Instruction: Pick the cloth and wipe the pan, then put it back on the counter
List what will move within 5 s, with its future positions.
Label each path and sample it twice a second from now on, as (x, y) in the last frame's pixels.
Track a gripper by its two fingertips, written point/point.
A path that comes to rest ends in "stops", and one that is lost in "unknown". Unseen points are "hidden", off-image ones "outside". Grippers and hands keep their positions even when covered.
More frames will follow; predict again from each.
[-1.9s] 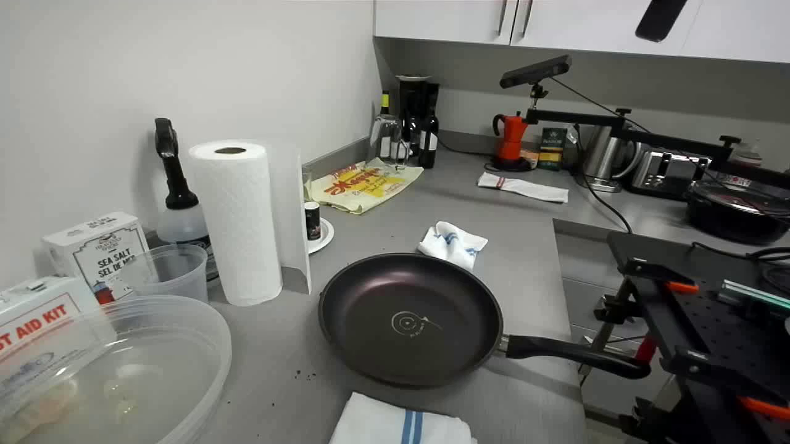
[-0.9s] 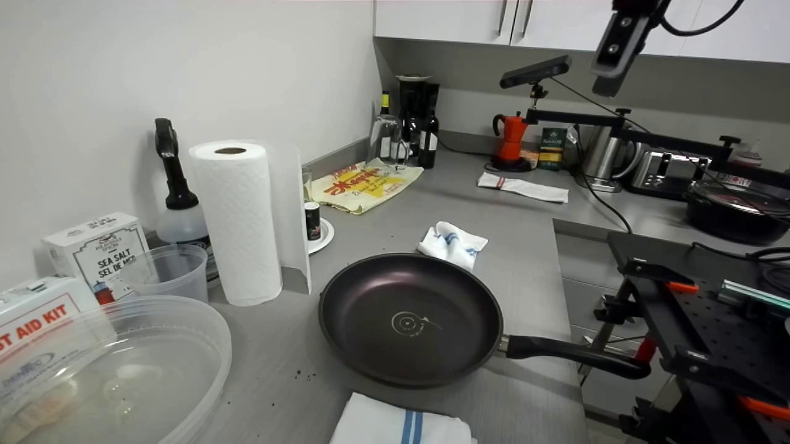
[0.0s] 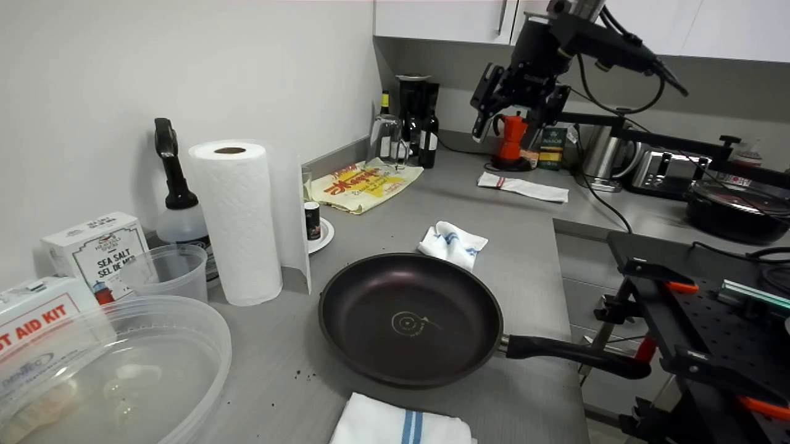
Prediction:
gripper: (521, 148)/(478, 142) (498, 161)/(458, 155) (475, 178)/(437, 174) (472, 202)/(436, 200) (472, 209)/(436, 207) (470, 209)/(434, 207) (476, 216)/(440, 215) (479, 236)/(443, 235) (478, 245)/(443, 244) (470, 251)/(440, 250) (457, 251)/(443, 251)

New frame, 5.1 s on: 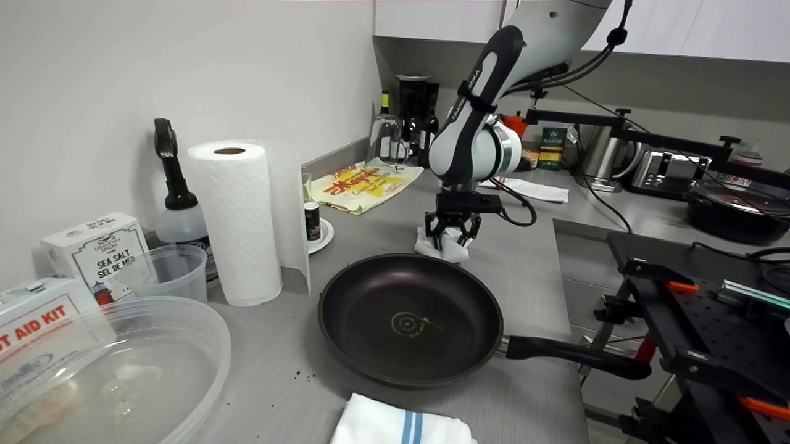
white cloth with blue stripes: (444, 242) (443, 242) (441, 242) (438, 242) (434, 242) (429, 242) (431, 242) (433, 243) (427, 249) (421, 254) (418, 264)
gripper: (458, 251)/(440, 250) (466, 250)/(432, 250) (455, 253)/(437, 252) (456, 250)/(432, 250) (459, 250)/(426, 250) (447, 251)/(430, 251) (441, 252)/(435, 252) (444, 252)/(438, 252) (445, 238)/(439, 238) (438, 234)/(431, 234) (433, 273)/(427, 274)

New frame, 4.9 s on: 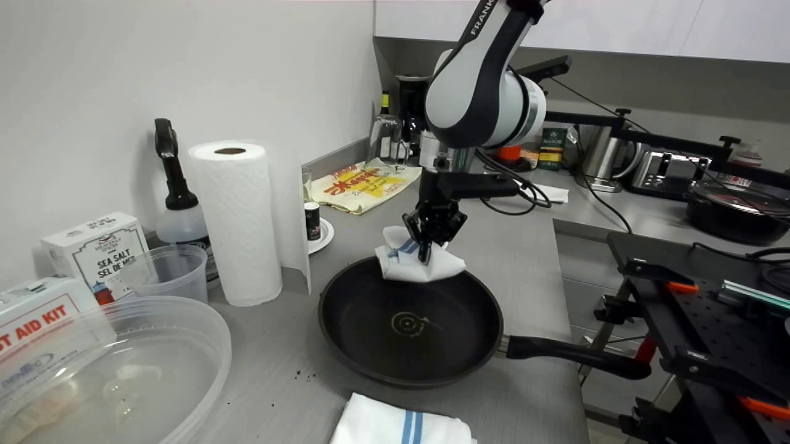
white cloth with blue stripes: (417, 258) (422, 280) (425, 285) (426, 283) (423, 277) (419, 278) (415, 279) (397, 297) (386, 319) (385, 339) (404, 360)
gripper: (432, 261)/(425, 262) (439, 290)/(433, 293) (443, 286)/(437, 290) (445, 284)/(439, 288) (443, 280)/(437, 284) (440, 278)/(435, 282) (434, 285)/(428, 288) (416, 302)/(410, 306) (408, 325)/(400, 329) (407, 346)/(399, 350) (428, 375)/(419, 380)

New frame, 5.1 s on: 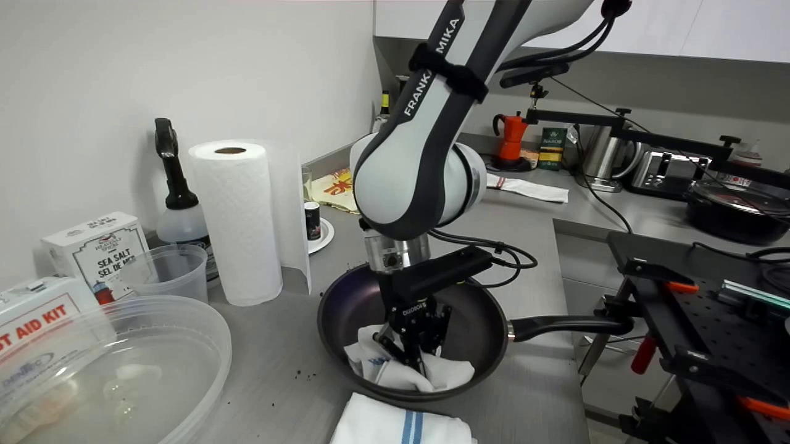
white cloth with blue stripes: (406, 363) (416, 367) (407, 347) (407, 290) (421, 216) (430, 225) (439, 234) (446, 246) stops
gripper: (432, 378)/(423, 383) (449, 385)/(441, 390) (435, 359)/(427, 363) (417, 277)/(410, 279) (434, 221)/(428, 222) (450, 225)/(444, 226) (458, 240)/(452, 241) (462, 249)/(450, 250) (477, 251)/(445, 254) (484, 242)/(448, 247) (497, 226)/(463, 235)

